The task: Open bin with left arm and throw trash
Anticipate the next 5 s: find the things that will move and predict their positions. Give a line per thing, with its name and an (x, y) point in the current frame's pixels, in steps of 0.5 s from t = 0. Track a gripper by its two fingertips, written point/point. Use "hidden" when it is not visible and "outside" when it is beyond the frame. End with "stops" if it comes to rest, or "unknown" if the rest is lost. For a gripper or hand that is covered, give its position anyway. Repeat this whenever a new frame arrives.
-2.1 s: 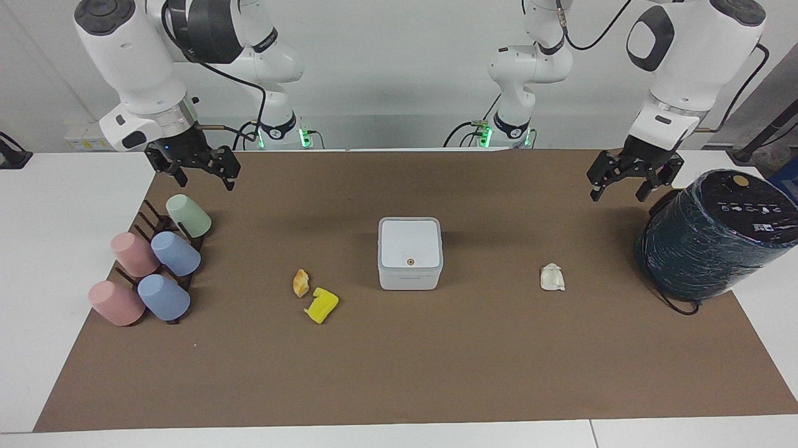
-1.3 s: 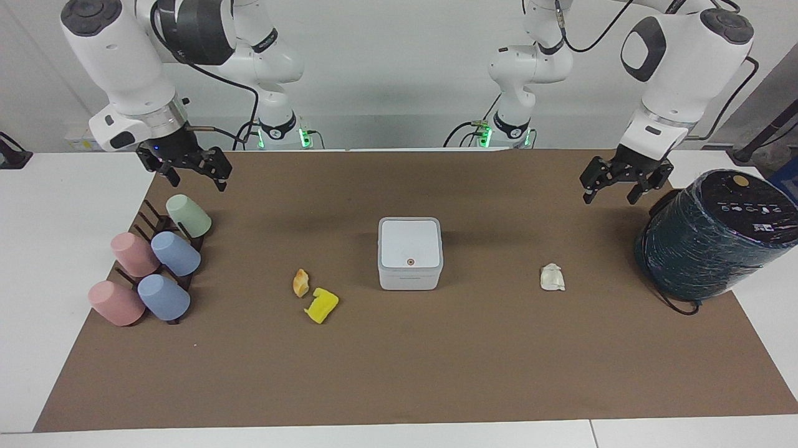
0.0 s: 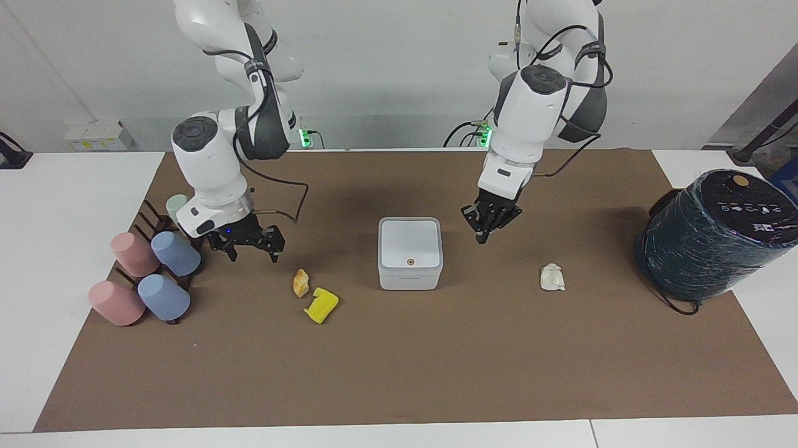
orange scrap: (301, 283) (300, 283) (297, 285) (295, 286) (294, 286) (308, 280) (349, 262) (395, 241) (406, 240) (416, 238) (416, 238)
robot's left gripper: (484, 241)/(484, 241) (445, 257)/(445, 257) (421, 271)/(421, 271) (414, 270)/(415, 270) (421, 265)/(421, 265) (469, 263)/(470, 263) (521, 271)/(524, 271) (548, 275)/(577, 272) (551, 279)/(579, 278) (545, 285)/(566, 284) (555, 286)/(558, 286)
robot's right gripper: (235, 258)/(273, 260) (265, 282)/(300, 282) (283, 286)/(308, 285) (294, 287)/(299, 287) (295, 287)/(297, 287) (310, 280)/(313, 280) (352, 262)/(355, 262) (397, 242)/(400, 242) (389, 238)/(416, 240) (386, 235)/(422, 237) (386, 235)/(423, 237)

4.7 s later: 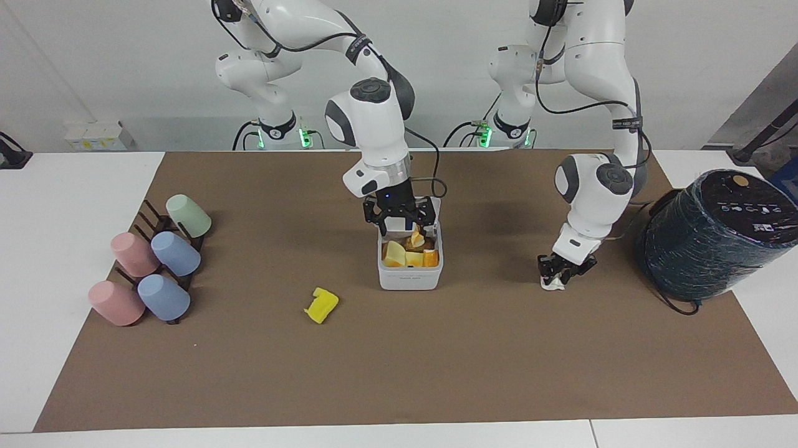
orange scrap: (416, 238) (416, 239) (409, 253) (412, 254) (413, 254) (413, 254) hidden hidden hidden hidden hidden
yellow scrap: (322, 305) (322, 305) (322, 305) (322, 305) (322, 305) (320, 306) (318, 308) (319, 302) (358, 277) (386, 259) (397, 250)
crumpled white paper: (552, 277) (552, 279) (552, 281) (540, 280) (463, 263) (425, 245) (415, 253) stops
robot's left gripper: (549, 285)/(564, 284) (555, 287)/(557, 287) (550, 286)/(552, 286) (521, 282)/(524, 282) (459, 266)/(462, 266) (417, 250)/(422, 250) (410, 246)/(441, 245) (493, 248)/(528, 244) (589, 229)/(624, 226) (594, 188)/(638, 187) (591, 190)/(635, 188)
robot's right gripper: (386, 235)/(422, 237) (386, 235)/(423, 237) (386, 235)/(422, 237) (350, 256)/(387, 258) (305, 296)/(340, 300) (305, 305)/(334, 307) (319, 307)/(322, 308) (320, 303)/(321, 303) (361, 273)/(362, 273) (395, 250)/(396, 250) (388, 245)/(411, 245)

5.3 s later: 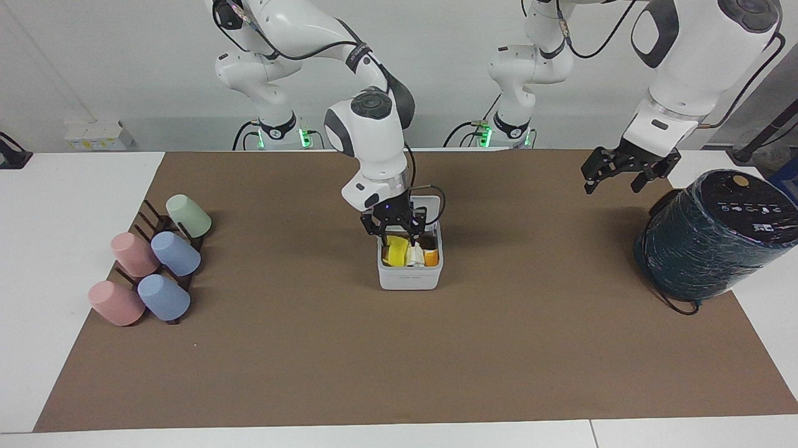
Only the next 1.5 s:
robot's right gripper: (379, 243)/(417, 243) (328, 252)/(368, 255) (231, 227)/(274, 231) (201, 196)/(244, 200)

